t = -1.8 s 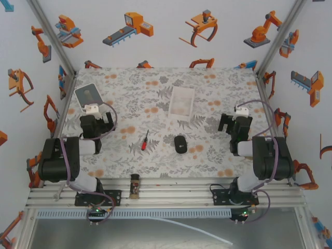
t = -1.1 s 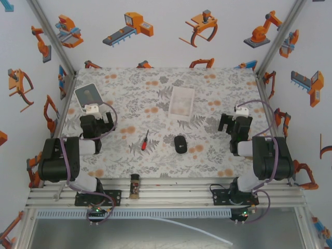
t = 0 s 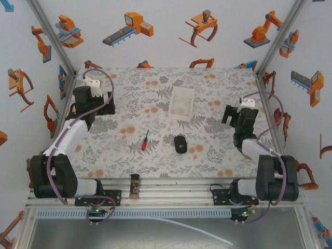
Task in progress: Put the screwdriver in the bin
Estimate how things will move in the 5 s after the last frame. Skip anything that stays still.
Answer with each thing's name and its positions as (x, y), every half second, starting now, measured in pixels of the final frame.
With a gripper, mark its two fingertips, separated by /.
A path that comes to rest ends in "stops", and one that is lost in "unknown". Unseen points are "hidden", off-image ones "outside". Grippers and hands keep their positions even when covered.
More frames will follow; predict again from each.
left gripper: (113, 113)/(103, 114) (130, 122)/(118, 120) (138, 132)/(128, 129) (147, 142)/(137, 138) (149, 146)/(139, 142) (148, 147)/(140, 144) (146, 146)/(140, 144) (144, 145)/(141, 144) (143, 145)/(140, 144) (145, 138)/(142, 137) (147, 131)/(144, 130)
right gripper: (224, 123)/(232, 126) (228, 112)/(237, 117) (221, 116)/(230, 121) (214, 121)/(224, 126) (212, 123)/(222, 128) (209, 124)/(220, 129) (204, 125)/(217, 129) (200, 126)/(215, 130) (196, 129)/(211, 132) stops

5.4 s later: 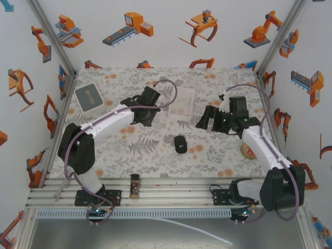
left gripper: (148, 126)/(145, 125) (162, 116)/(159, 115) (173, 111)/(170, 110) (180, 111)/(177, 109) (181, 112)/(178, 110) (180, 112)/(177, 111) (180, 113)/(176, 111) (181, 114)/(176, 111) (183, 112)/(175, 108) (180, 105)/(171, 101) (175, 96)/(164, 91)
right gripper: (198, 127)/(213, 130) (198, 129)/(212, 131) (199, 128)/(213, 131) (200, 128)/(214, 131) (200, 129)/(214, 133) (200, 130)/(214, 134) (200, 131)/(214, 134) (200, 132)/(214, 135) (201, 132)/(214, 135) (203, 131)/(216, 133) (207, 129)/(218, 130)

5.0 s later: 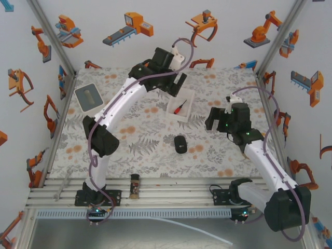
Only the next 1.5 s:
left gripper: (175, 96)/(164, 91) (146, 108)/(135, 104) (117, 121)/(107, 121) (113, 130)/(103, 131)
right gripper: (207, 129)/(218, 130) (211, 125)/(222, 126) (218, 130)/(228, 132) (225, 131)/(234, 134)

